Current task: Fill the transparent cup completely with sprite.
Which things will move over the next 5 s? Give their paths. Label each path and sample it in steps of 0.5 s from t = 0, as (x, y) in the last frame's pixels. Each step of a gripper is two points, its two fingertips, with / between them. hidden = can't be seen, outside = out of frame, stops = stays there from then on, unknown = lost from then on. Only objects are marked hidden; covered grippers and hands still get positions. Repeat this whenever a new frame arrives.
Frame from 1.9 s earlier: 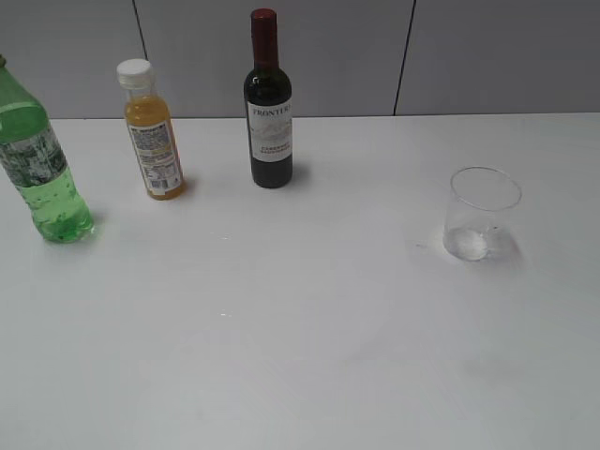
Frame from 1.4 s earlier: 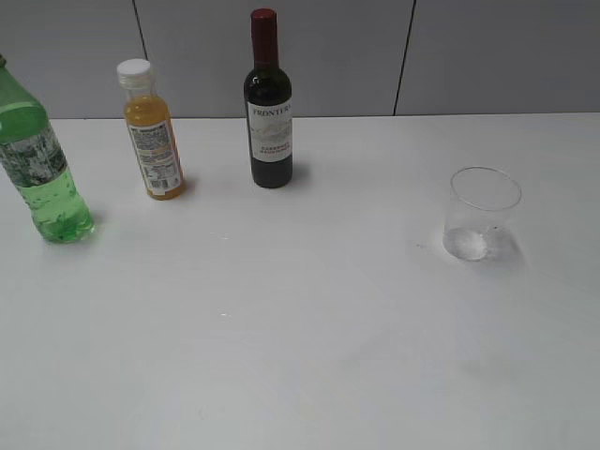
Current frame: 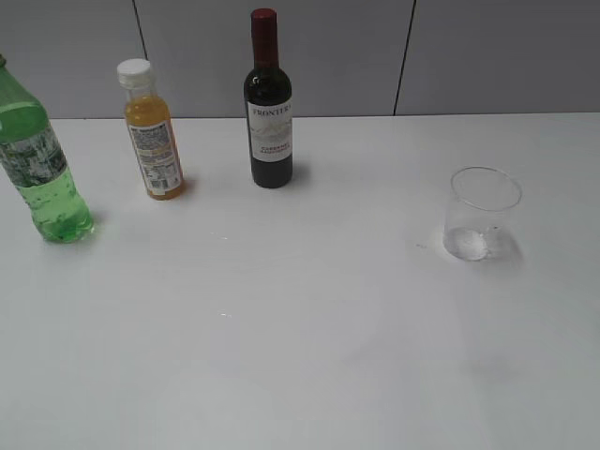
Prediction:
transparent cup: (479, 213) (479, 213) (479, 213) (479, 213) (479, 213) (479, 213) (479, 213) (479, 212) (481, 211) (458, 212) (387, 207)
robot's right gripper: outside (594, 109)/outside (535, 146)/(595, 137) (483, 195)/(541, 184) (466, 229)/(520, 218) (460, 259)/(512, 250) (443, 238)/(491, 229) (434, 230)/(480, 221) (438, 227)/(474, 220) (421, 224)/(455, 213) (351, 245)/(368, 215)

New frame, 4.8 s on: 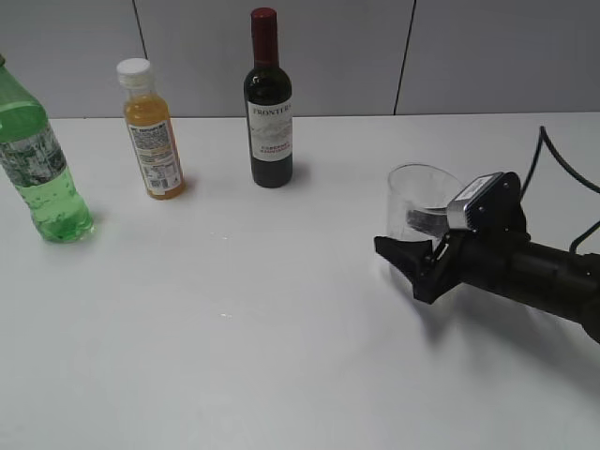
transparent cup: (421, 215) (337, 196) (249, 233) (252, 244) (254, 255) (264, 246) stops
robot's right gripper: (378, 242)/(403, 218) (297, 237)/(309, 201) (228, 270)/(238, 233) (232, 297)/(237, 258) (236, 301)/(243, 251) (281, 295)/(281, 247) (333, 230)/(340, 188) (484, 57)/(525, 23) outside outside outside

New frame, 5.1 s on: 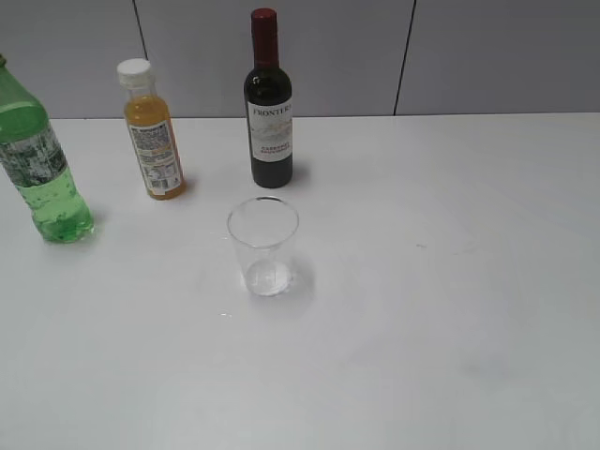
robot's left gripper: outside outside outside outside outside outside outside outside outside outside/(8, 149) outside/(39, 171)

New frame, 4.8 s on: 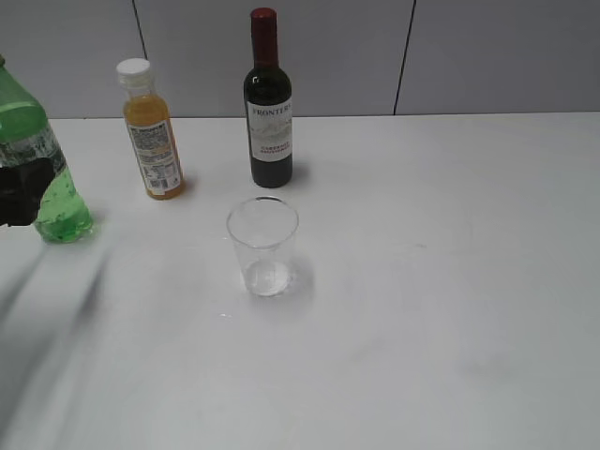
green Sprite bottle: (34, 156) (34, 156) (34, 156) (31, 153) (30, 154) (37, 155) (76, 159) (108, 166) (130, 158) (129, 160) (126, 166)
robot's left gripper: outside/(35, 168) outside/(43, 163) (9, 161)/(65, 160) (22, 161)/(68, 161) (24, 159)/(63, 159) (19, 166)/(65, 173) (58, 171)/(106, 186) (71, 169)/(113, 196) (95, 137)/(129, 170) (93, 140)/(119, 175) (93, 139)/(115, 177)

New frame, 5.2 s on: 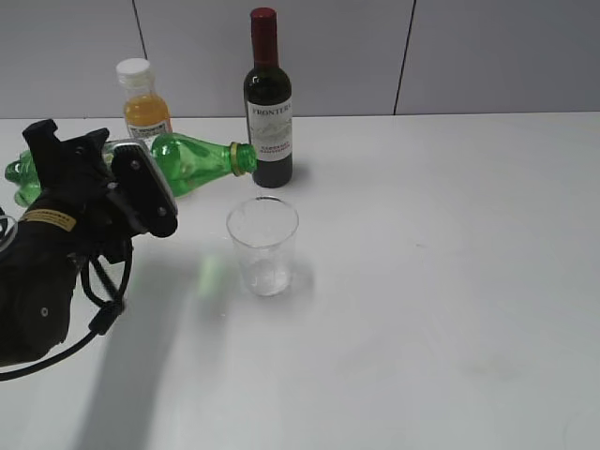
green Sprite bottle: (127, 168) (123, 172) (118, 173) (114, 174) (110, 175) (107, 176) (105, 176) (105, 176) (106, 175) (107, 172) (108, 170)
robot's left gripper: (94, 139)/(113, 177) (91, 140)/(108, 178) (84, 143)/(99, 181) (85, 143)/(97, 181) (84, 143)/(96, 181) (77, 146)/(88, 184) (77, 145)/(87, 183) (77, 144)/(86, 183) (77, 144)/(86, 182) (77, 143)/(86, 181) (79, 139)/(90, 177)

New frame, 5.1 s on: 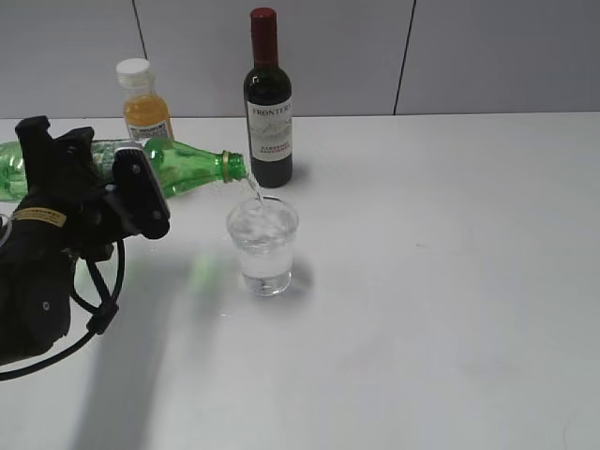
green Sprite bottle: (109, 170) (85, 149) (61, 127) (37, 108) (36, 122) (68, 160) (78, 165) (77, 173) (75, 181) stops
robot's left gripper: (77, 139)/(92, 177) (66, 144)/(103, 171) (46, 154)/(92, 157) (28, 128)/(70, 124) (30, 138)/(70, 138) (76, 171)/(112, 175) (87, 172)/(121, 177) (79, 187)/(115, 192) (69, 197)/(120, 205) (21, 222)/(79, 231) outside/(12, 191)

